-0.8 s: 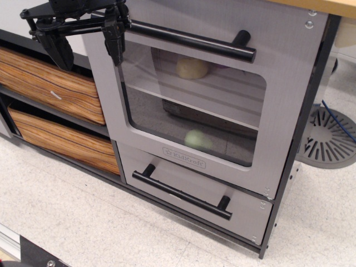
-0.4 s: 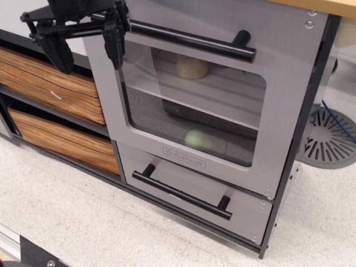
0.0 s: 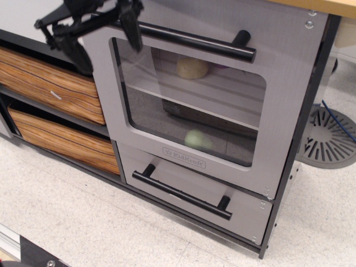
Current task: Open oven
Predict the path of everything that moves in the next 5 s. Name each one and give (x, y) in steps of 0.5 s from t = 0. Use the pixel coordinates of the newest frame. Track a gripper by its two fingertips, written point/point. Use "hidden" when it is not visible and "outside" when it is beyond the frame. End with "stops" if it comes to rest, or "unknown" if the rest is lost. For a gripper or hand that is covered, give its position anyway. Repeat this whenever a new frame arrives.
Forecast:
gray oven door with window and black handle: (192, 85) (192, 85) (192, 85) (187, 90) (182, 96) (178, 102) (180, 98) (183, 94) (184, 93) (183, 94) (175, 113)
black two-finger gripper: (89, 74)/(139, 51) (102, 60)/(144, 32) (115, 45)/(150, 13) (111, 68)/(149, 36) (97, 67)/(140, 37) (60, 73)/(109, 50) (25, 93)/(68, 76) (0, 101)/(34, 90) (0, 63)/(36, 52) (0, 46)/(18, 34) (19, 61)/(51, 49)

